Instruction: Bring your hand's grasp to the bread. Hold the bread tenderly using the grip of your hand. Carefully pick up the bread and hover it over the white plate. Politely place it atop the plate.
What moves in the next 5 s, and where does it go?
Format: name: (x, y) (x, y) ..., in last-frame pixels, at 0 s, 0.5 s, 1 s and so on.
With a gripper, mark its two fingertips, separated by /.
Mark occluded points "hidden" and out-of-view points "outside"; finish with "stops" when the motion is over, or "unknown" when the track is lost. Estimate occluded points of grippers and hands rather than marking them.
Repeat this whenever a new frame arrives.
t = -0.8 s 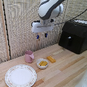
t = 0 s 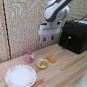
golden bread loaf: (51, 59) (51, 59) (51, 59) (52, 59) (52, 59) (52, 59) (53, 53) (53, 44) (48, 41) (39, 46) (30, 50)
gripper: (52, 39)/(45, 40) (57, 43)/(50, 44) (57, 49)/(50, 50) (58, 55)/(51, 56) (58, 59)/(51, 60) (57, 60)/(52, 61) (57, 53)/(53, 54) (57, 43)/(53, 44) (53, 38)/(48, 39) (44, 41)/(38, 42) (33, 49)/(28, 50)

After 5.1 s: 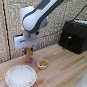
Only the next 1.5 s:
golden bread loaf: (28, 51) (23, 62) (20, 72) (21, 75)
gripper: (32, 51)/(26, 52) (25, 62)/(19, 64) (23, 72)/(17, 75) (23, 77)/(17, 80)

